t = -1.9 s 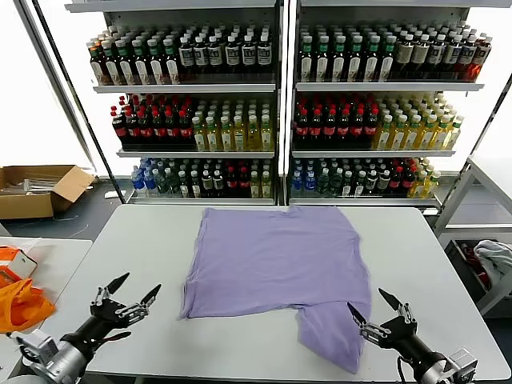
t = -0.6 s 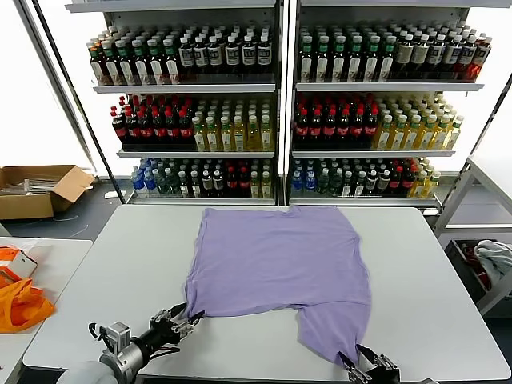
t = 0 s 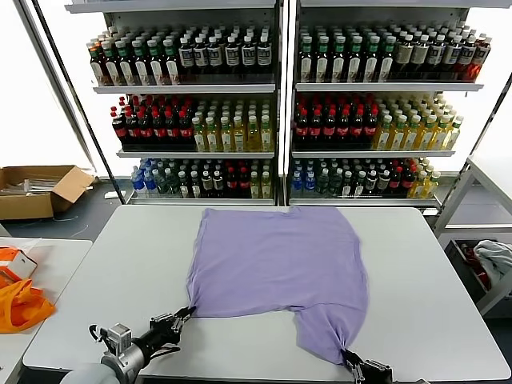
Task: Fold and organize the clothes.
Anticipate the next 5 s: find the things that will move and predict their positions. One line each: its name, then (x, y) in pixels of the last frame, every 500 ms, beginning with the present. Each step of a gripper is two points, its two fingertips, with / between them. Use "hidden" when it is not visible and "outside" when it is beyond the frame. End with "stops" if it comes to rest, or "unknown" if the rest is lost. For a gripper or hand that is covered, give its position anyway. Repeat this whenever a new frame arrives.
purple t-shirt: (282, 272) (278, 276) (272, 276) (269, 269) (269, 255) (271, 254) (271, 254) (271, 254) (271, 255) (268, 267) (264, 287)
robot's left gripper: (194, 310)/(196, 310) (190, 313)/(192, 313) (179, 307)/(181, 308) (174, 294)/(176, 295) (176, 274)/(178, 275) (184, 254)/(194, 259) (169, 254)/(193, 265) (175, 268)/(199, 278) (186, 277)/(198, 282) (188, 285)/(190, 286) (179, 319)/(181, 319)
robot's right gripper: (341, 351)/(339, 352) (332, 357)/(329, 358) (328, 326)/(326, 327) (334, 278)/(332, 279) (341, 243)/(339, 243) (338, 236)/(335, 236) (367, 245)/(346, 247) (364, 283)/(341, 285) (350, 292)/(344, 292) (348, 295)/(346, 296) (347, 326)/(344, 326)

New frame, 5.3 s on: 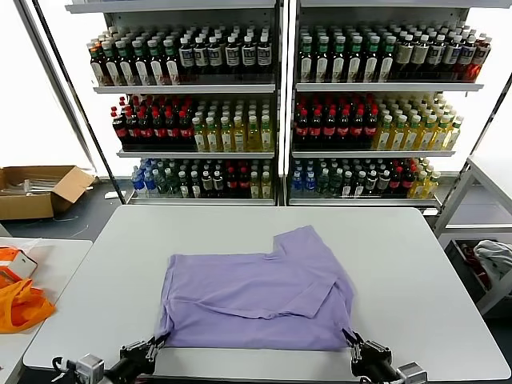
purple t-shirt: (261, 299) (255, 307) (254, 309) (254, 309) (254, 309) (254, 309) (254, 309) (253, 306) (252, 304) (250, 312) (249, 326)
robot's left gripper: (164, 339)/(167, 340) (139, 336)/(160, 342) (112, 307)/(143, 314) (130, 273)/(156, 278) (152, 259)/(175, 263) (163, 257)/(184, 261) (175, 262)/(181, 264) (174, 254)/(175, 255) (177, 253)/(178, 253) (169, 266)/(171, 267) (162, 296)/(164, 297)
robot's right gripper: (345, 336)/(342, 337) (357, 325)/(341, 330) (372, 280)/(342, 289) (348, 245)/(324, 253) (322, 230)/(301, 236) (309, 236)/(289, 242) (302, 240)/(295, 242) (303, 229)/(301, 230) (313, 232)/(311, 233) (323, 261)/(321, 262) (328, 301)/(326, 302)

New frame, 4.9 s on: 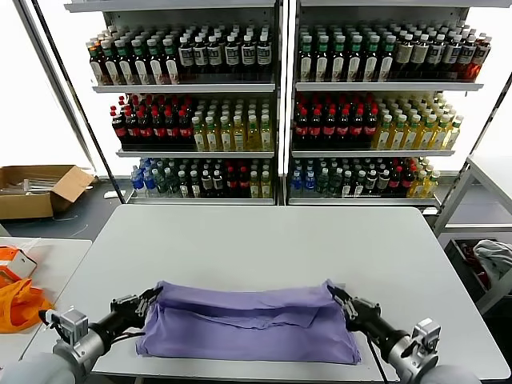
purple t-shirt: (249, 326) (250, 327) (250, 328) (250, 328) (250, 328) (236, 327) (206, 322) (166, 312) (190, 319) (196, 320) (197, 321)
robot's left gripper: (163, 289)/(164, 289) (155, 300)/(161, 303) (130, 281)/(155, 289) (127, 305)/(162, 305) (140, 326)/(163, 323) (152, 325)/(155, 324) (100, 295)/(103, 294) (79, 260)/(82, 261) (157, 278)/(159, 278) (201, 296)/(203, 296) (224, 313)/(235, 314)
robot's right gripper: (327, 296)/(326, 297) (337, 302)/(331, 305) (389, 253)/(362, 259) (438, 254)/(402, 255) (455, 254)/(418, 253) (453, 246)/(416, 246) (444, 243)/(408, 244) (446, 244)/(409, 245) (443, 248)/(406, 249) (439, 250)/(402, 251) (432, 251)/(395, 253)

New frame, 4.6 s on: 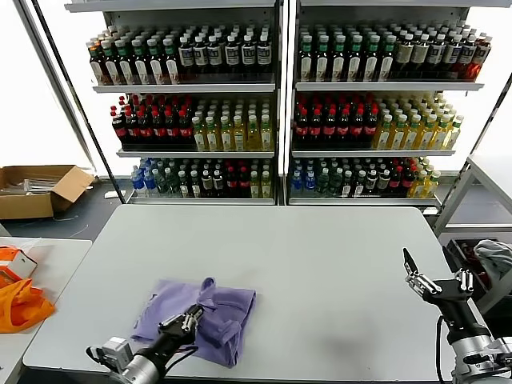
purple t-shirt: (197, 321) (197, 321) (197, 322) (197, 322) (198, 322) (172, 318) (94, 310) (83, 303) (139, 309) (172, 315) (186, 315)
robot's left gripper: (208, 300)/(209, 300) (225, 313)/(238, 314) (164, 284)/(194, 286) (133, 290)/(163, 287) (152, 298)/(172, 296) (149, 296)/(153, 296) (37, 278)/(41, 277) (63, 261)/(66, 260) (195, 293)/(198, 292) (232, 281)/(241, 277) (209, 261)/(232, 254)
robot's right gripper: (438, 250)/(401, 251) (432, 251)/(395, 252) (426, 251)/(390, 253) (422, 252)/(386, 254) (422, 252)/(386, 254) (419, 249)/(384, 252) (412, 249)/(377, 251) (409, 254)/(375, 257) (408, 260)/(374, 263) (390, 268)/(356, 271) (323, 285)/(294, 292)

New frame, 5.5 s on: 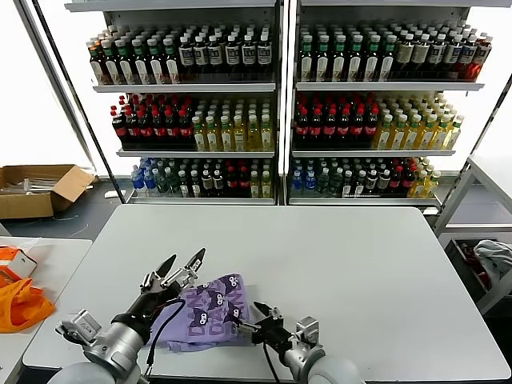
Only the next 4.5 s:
purple t-shirt: (200, 315) (207, 315) (218, 315) (248, 312) (273, 311) stops
robot's left gripper: (179, 256)/(205, 250) (173, 263)/(201, 257) (171, 267)/(199, 260) (175, 270)/(203, 263) (174, 270)/(202, 264) (173, 273)/(200, 265) (172, 273)/(199, 266) (149, 264)/(179, 262) (116, 252)/(152, 255) (104, 256)/(140, 261)
robot's right gripper: (252, 308)/(226, 320) (229, 314)/(220, 319) (265, 310)/(263, 311) (330, 301)/(318, 308) (328, 270)/(299, 280) (310, 279)/(281, 288) (314, 286)/(284, 296) (358, 261)/(326, 267) (404, 255)/(370, 260) (402, 265)/(368, 271)

